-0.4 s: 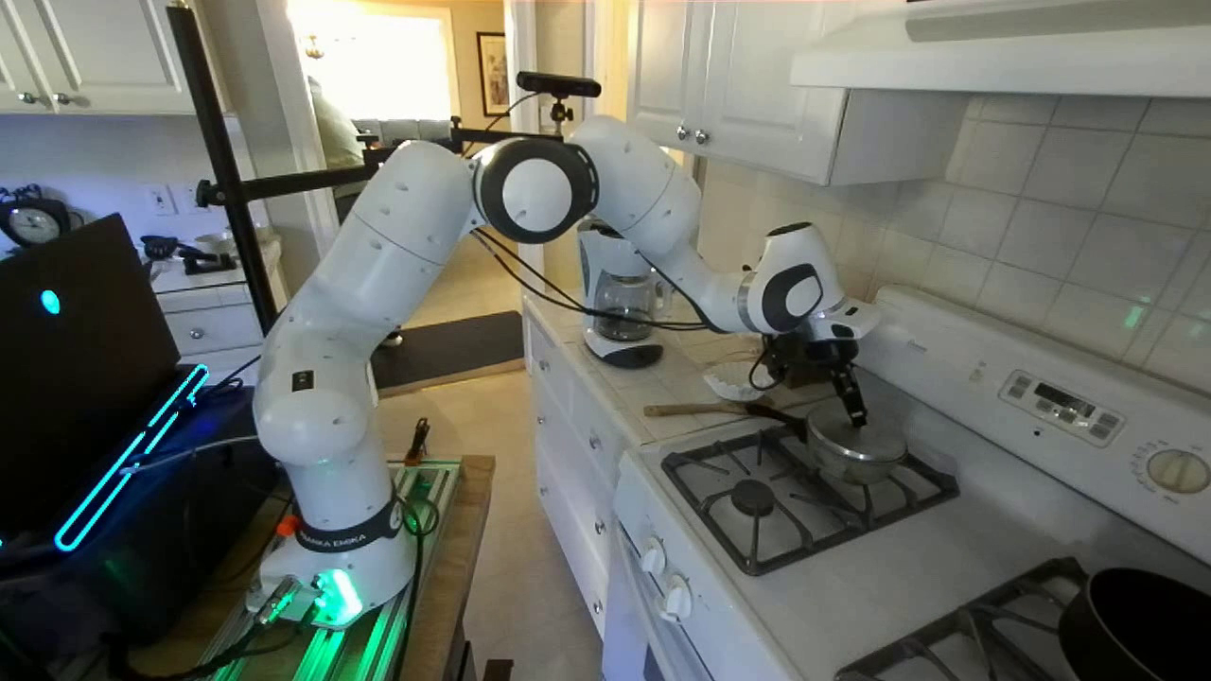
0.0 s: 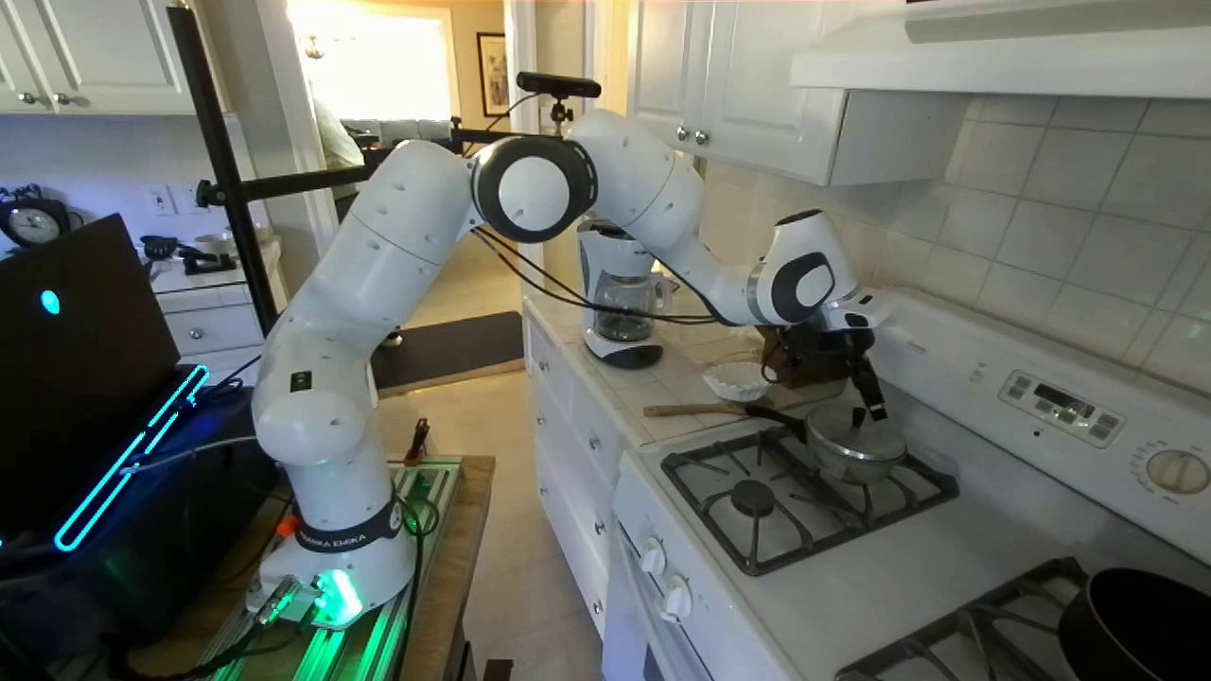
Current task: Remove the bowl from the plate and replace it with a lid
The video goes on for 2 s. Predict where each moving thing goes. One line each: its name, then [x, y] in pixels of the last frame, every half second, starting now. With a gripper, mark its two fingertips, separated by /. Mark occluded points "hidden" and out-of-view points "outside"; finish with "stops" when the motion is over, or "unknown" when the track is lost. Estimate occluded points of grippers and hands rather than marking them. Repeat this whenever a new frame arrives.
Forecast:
gripper: [881, 416]/[869, 392] [904, 417]/[889, 393] [846, 454]/[828, 429] [807, 444]/[789, 418] [748, 435]/[740, 404]

